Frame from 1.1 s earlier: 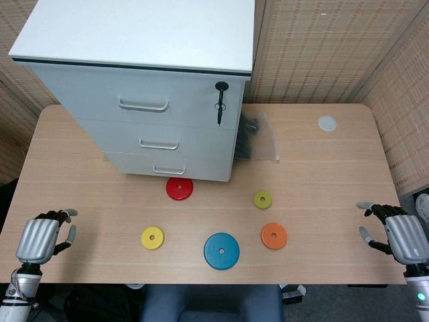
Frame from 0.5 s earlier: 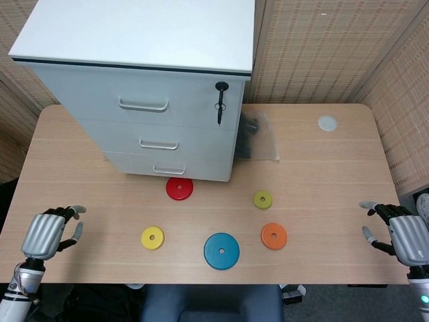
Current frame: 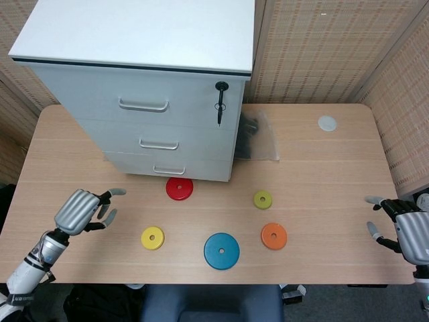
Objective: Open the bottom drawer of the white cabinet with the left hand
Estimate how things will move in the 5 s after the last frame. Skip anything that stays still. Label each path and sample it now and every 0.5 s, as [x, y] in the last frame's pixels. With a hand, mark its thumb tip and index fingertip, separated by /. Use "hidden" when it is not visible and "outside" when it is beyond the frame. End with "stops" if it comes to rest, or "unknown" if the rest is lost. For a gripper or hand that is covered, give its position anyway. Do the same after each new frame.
white bottom drawer: [168, 166] [168, 166] [168, 166] [168, 167] [168, 170] [167, 173] [166, 176] [166, 178] [166, 180] [165, 182] [164, 184]
left robot hand: [115, 209]/[126, 192] [146, 194]/[163, 181] [160, 186]/[179, 174] [161, 184]/[178, 171] [160, 188]/[177, 176] [157, 193]/[175, 182] [153, 199]/[171, 187] [147, 203]/[166, 191] [145, 208]/[163, 197] [140, 212]/[158, 200] [136, 218]/[155, 205]
right robot hand: [368, 222]/[365, 199] [375, 222]/[371, 198] [379, 224]/[376, 201] [381, 226]/[378, 203] [381, 226]/[377, 203] stops

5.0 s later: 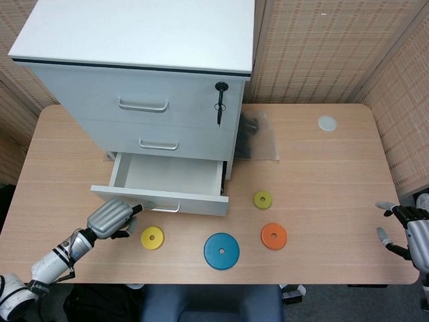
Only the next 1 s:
left robot hand: [136, 218]/[155, 205] [133, 223]/[152, 211] [117, 223]/[129, 220]

